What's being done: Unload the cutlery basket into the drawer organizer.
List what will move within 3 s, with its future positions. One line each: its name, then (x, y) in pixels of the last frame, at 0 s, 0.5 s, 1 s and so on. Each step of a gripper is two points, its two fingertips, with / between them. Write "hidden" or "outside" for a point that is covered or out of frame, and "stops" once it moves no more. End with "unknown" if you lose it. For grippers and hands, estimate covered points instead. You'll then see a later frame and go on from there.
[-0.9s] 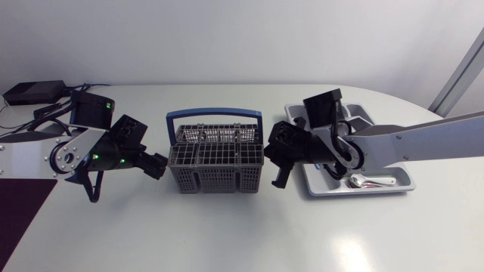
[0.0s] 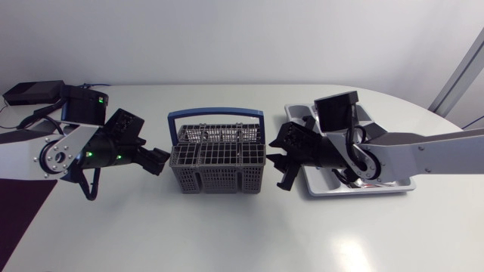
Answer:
robot's left gripper: (147, 147)/(173, 162) (148, 147)/(174, 162) (131, 142)/(159, 157) (89, 130)/(125, 143) (69, 140)/(110, 153) (64, 159)/(106, 166) (64, 170)/(105, 173)
robot's right gripper: (264, 158)/(269, 146) (266, 163)/(274, 146) (294, 170)/(310, 144) (344, 142)/(378, 117) (375, 148)/(420, 133) (381, 159)/(427, 152) (382, 167)/(425, 166)

